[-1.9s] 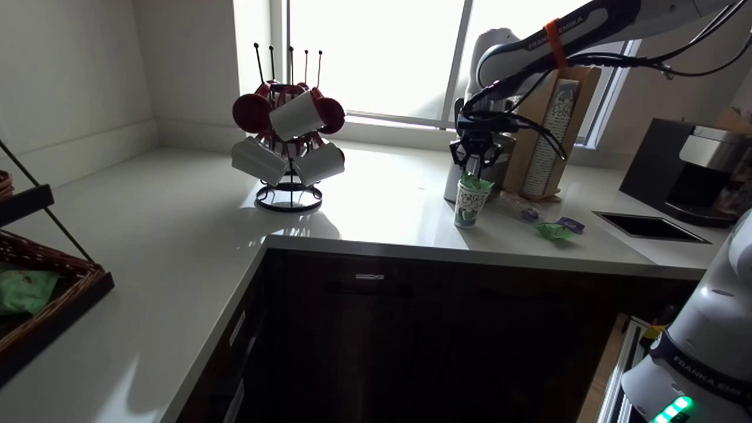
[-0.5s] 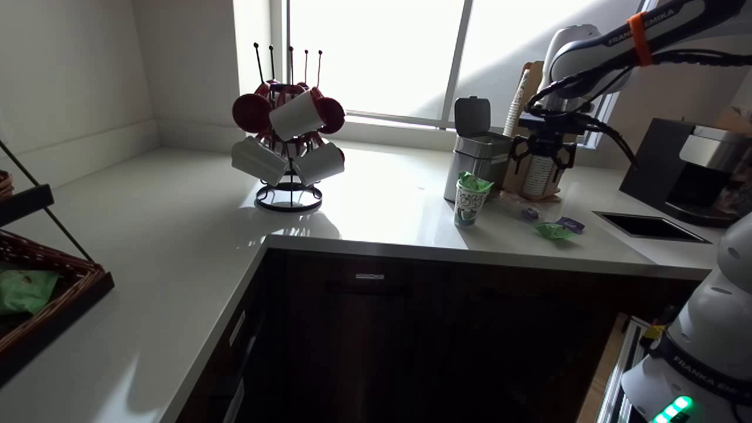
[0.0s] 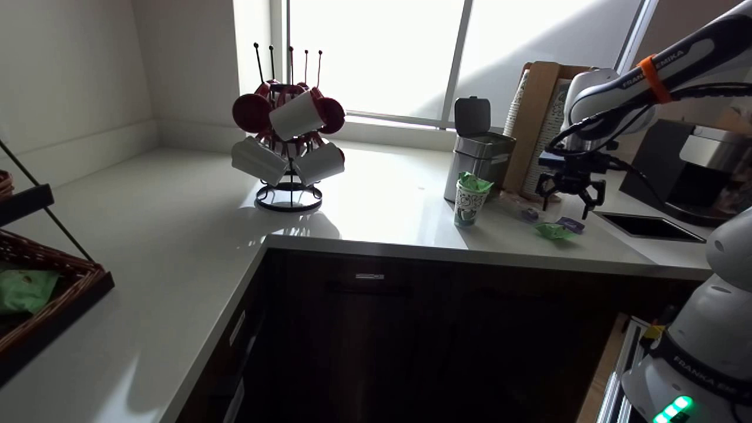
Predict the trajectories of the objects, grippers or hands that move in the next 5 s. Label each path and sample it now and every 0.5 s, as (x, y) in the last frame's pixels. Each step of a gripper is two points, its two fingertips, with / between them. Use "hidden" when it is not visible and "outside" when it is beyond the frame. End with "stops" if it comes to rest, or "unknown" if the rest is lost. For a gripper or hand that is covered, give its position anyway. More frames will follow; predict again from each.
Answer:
green tea packet: (553, 231) (553, 231) (548, 230) (545, 229) (545, 227) (542, 213) (539, 200) (534, 179) (516, 156) (495, 152) (482, 155)
gripper: (582, 217)/(546, 210) (594, 234)/(559, 226) (578, 235)/(552, 227) (575, 232)/(545, 223) (561, 229)/(548, 225) (547, 222)/(546, 222) (547, 208)/(546, 208) (550, 178)/(550, 177) (530, 153)/(529, 153) (508, 149)/(508, 149) (492, 151)/(491, 151)

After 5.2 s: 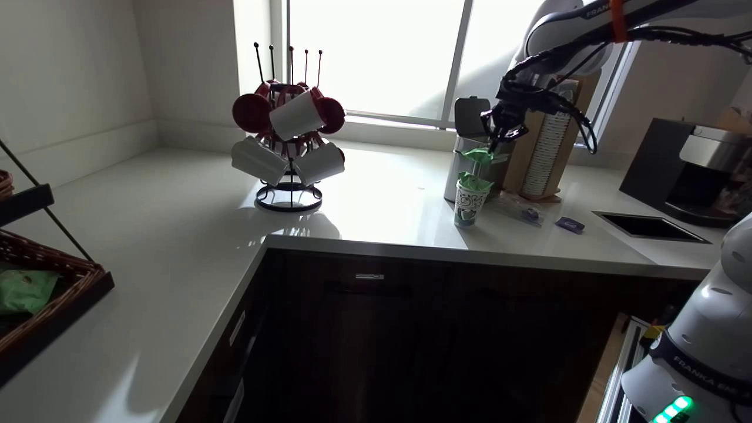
green tea packet: (478, 156) (485, 163) (484, 169) (484, 172) (479, 172) (474, 173) (479, 176) (482, 178) (477, 178) (473, 177) (470, 176)
gripper: (491, 152)/(491, 152) (498, 158)/(498, 158) (498, 163)/(497, 163) (495, 166)/(495, 166) (490, 165)/(490, 165) (484, 170)/(484, 170) (489, 173)/(488, 173) (493, 175)/(493, 175) (489, 175)/(488, 175) (486, 175)/(485, 175) (489, 176)/(482, 177)

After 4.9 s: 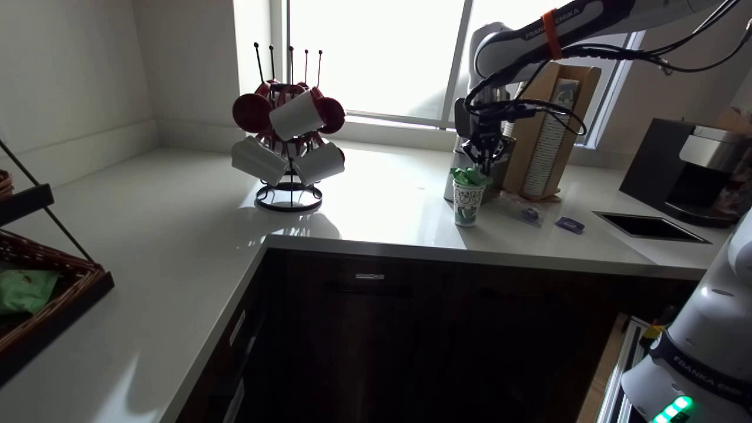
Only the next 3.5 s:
gripper: (487, 176)/(484, 176) (496, 173)/(476, 176) (506, 170)/(476, 177) (512, 171)/(482, 179) (519, 172)/(489, 181) (524, 173)/(493, 182) (530, 167)/(497, 174) (519, 155)/(486, 154)

